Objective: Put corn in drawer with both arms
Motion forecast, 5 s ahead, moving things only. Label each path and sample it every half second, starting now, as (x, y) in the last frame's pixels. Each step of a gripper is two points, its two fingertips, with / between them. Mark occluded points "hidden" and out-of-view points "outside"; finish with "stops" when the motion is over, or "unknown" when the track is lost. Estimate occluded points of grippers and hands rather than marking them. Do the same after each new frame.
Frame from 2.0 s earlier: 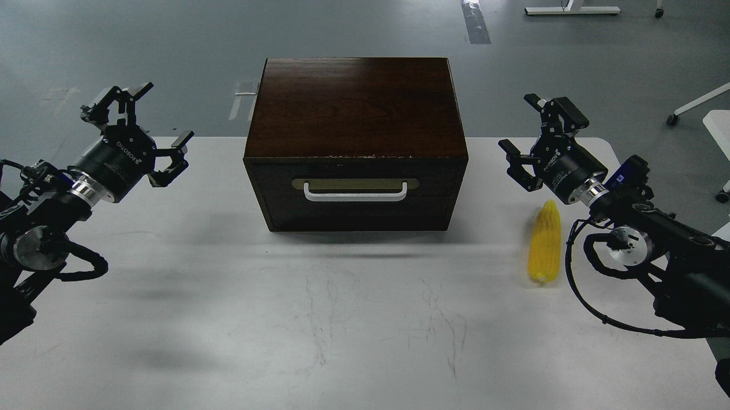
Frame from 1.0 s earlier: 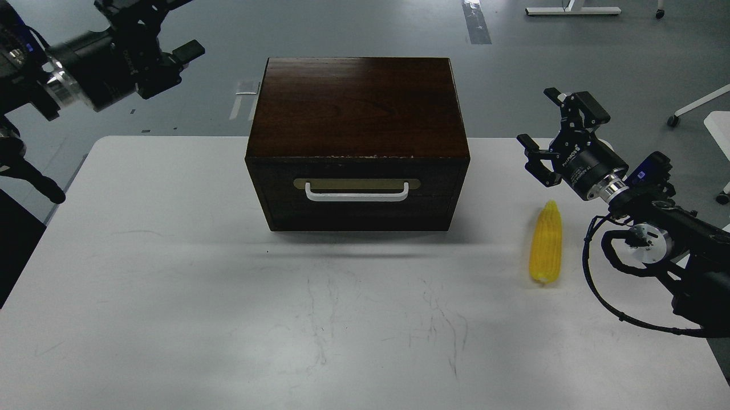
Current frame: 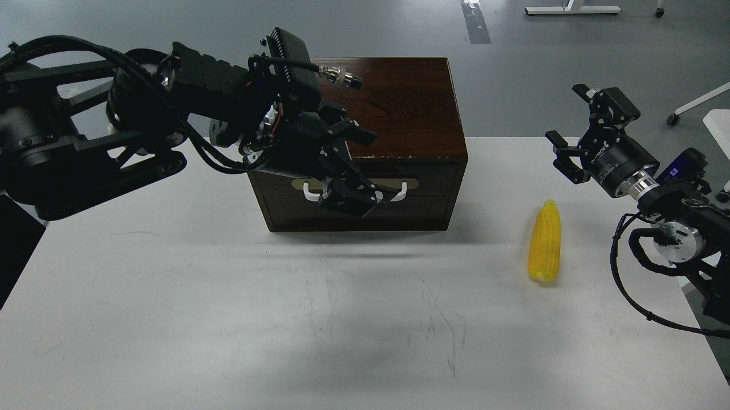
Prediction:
dark wooden drawer with white handle: (356, 179) (356, 179) (356, 179) (356, 179) (356, 179) (356, 179) (356, 180) (356, 185) (355, 192) (355, 198) (354, 200)
robot's left gripper: (396, 193)/(377, 141) (359, 240)/(352, 187) (372, 236)/(365, 184) (367, 235)/(361, 184) (364, 237)/(358, 187) (361, 238)/(355, 188) (357, 242)/(351, 193) (361, 263)/(358, 213) (370, 286)/(372, 232) (360, 304)/(365, 248) (352, 310)/(357, 255)
robot's right gripper: (578, 89)/(552, 132) (586, 92)/(559, 135) (586, 97)/(560, 140) (586, 101)/(560, 143) (587, 105)/(560, 147) (586, 106)/(560, 148) (586, 112)/(561, 153) stops

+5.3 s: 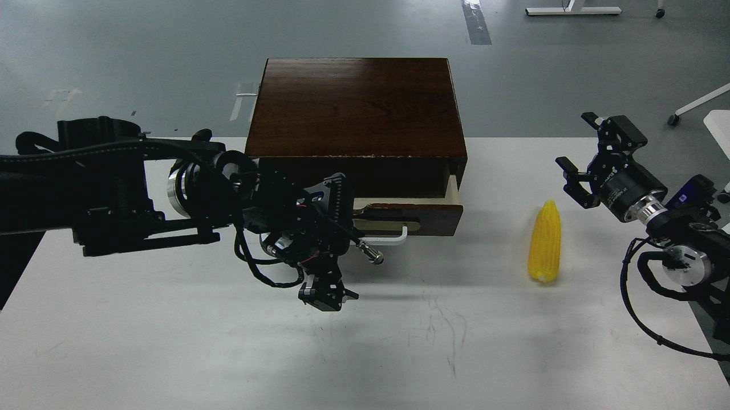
robot's left gripper: (348, 298)/(354, 244) (348, 298)/(354, 245) (349, 286)/(357, 233) (334, 290)/(343, 240) (315, 285)/(327, 237) (316, 289)/(330, 241) (323, 288)/(338, 239) (318, 290)/(335, 241) (321, 279)/(338, 231) (320, 280)/(337, 231) (326, 268)/(345, 211)
robot's right gripper: (588, 116)/(562, 157) (587, 124)/(562, 164) (589, 126)/(564, 167) (589, 126)/(565, 167) (590, 127)/(565, 167) (590, 129)/(565, 169) (590, 129)/(565, 170) (590, 133)/(565, 173) stops

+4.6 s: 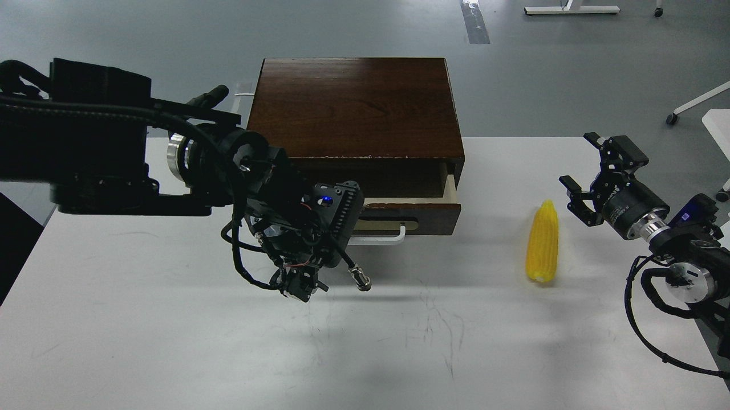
yellow corn cob: (543, 244) (543, 244) (543, 244) (543, 244) (543, 244) (543, 244) (543, 244) (543, 244) (544, 243) (550, 205) (482, 95)
robot's left gripper: (321, 281)/(340, 231) (328, 249)/(343, 188) (334, 175)/(309, 142) (219, 37)/(222, 87) (180, 47)/(205, 99) (189, 57)/(214, 108) (187, 55)/(213, 106) (182, 50)/(208, 101) stops
robot's right gripper: (590, 136)/(566, 176) (595, 136)/(570, 176) (596, 136)/(572, 176) (611, 135)/(588, 177) (611, 185)/(626, 215) (565, 220)/(593, 233) (540, 231)/(570, 243) (533, 236)/(559, 245) (542, 248)/(544, 249) (551, 220)/(551, 220) (487, 98)/(488, 98)

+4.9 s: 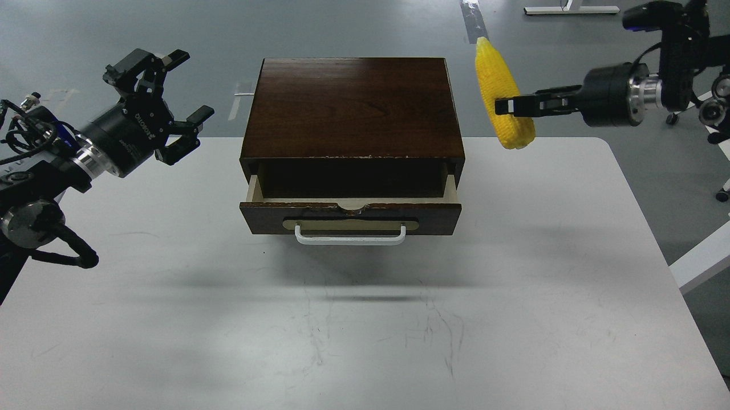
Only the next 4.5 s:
yellow corn cob: (503, 97) (378, 84) (347, 134) (361, 164) (371, 180) (372, 180) (373, 186) (377, 194) stops
robot's left gripper: (179, 48)/(206, 100) (177, 44)/(204, 96) (169, 42)/(196, 95) (163, 41)/(191, 94) (161, 41)/(189, 94) (162, 42)/(190, 94) (164, 42)/(191, 94) (163, 42)/(190, 94) (165, 43)/(192, 95) (177, 51)/(203, 102)
robot's right gripper: (508, 108)/(509, 108) (400, 95)/(400, 93) (373, 138)/(373, 134) (388, 185)/(386, 170) (396, 195)/(393, 171) (397, 198)/(393, 168) (397, 199)/(393, 164) (389, 195)/(387, 153) (375, 81)/(410, 60) (519, 11)/(509, 60)

